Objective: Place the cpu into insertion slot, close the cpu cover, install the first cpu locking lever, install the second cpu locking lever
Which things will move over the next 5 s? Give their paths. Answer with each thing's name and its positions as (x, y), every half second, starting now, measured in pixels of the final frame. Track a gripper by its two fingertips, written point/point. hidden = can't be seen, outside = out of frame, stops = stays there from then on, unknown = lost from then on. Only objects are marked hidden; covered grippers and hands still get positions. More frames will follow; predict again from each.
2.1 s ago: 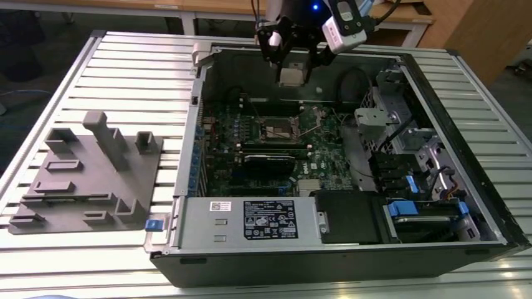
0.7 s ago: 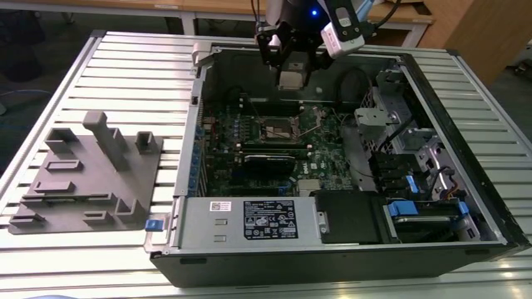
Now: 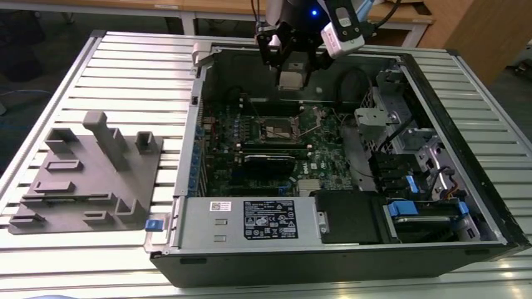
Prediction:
silver CPU chip: (291, 81) (290, 83) (290, 85) (289, 89) (289, 92) (288, 95) (288, 95) (288, 96) (288, 98) stops
gripper: (301, 90)/(278, 89) (301, 91)/(278, 90) (300, 95)/(277, 93) (300, 98)/(277, 97) (299, 102)/(276, 101) (299, 103)/(276, 102) (299, 103)/(276, 102) (298, 104)/(276, 103) (298, 105)/(276, 104) (298, 108)/(276, 108) (298, 110)/(276, 109)

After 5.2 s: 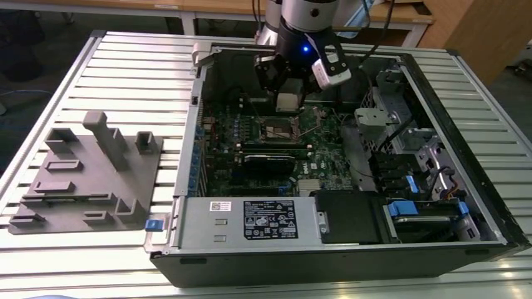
silver CPU chip: (287, 102) (285, 105) (284, 107) (283, 110) (282, 110) (281, 111) stops
gripper: (298, 110)/(276, 110) (296, 111)/(274, 111) (294, 115)/(273, 115) (293, 117)/(272, 117) (292, 116)/(271, 116) (292, 118)/(271, 118) stops

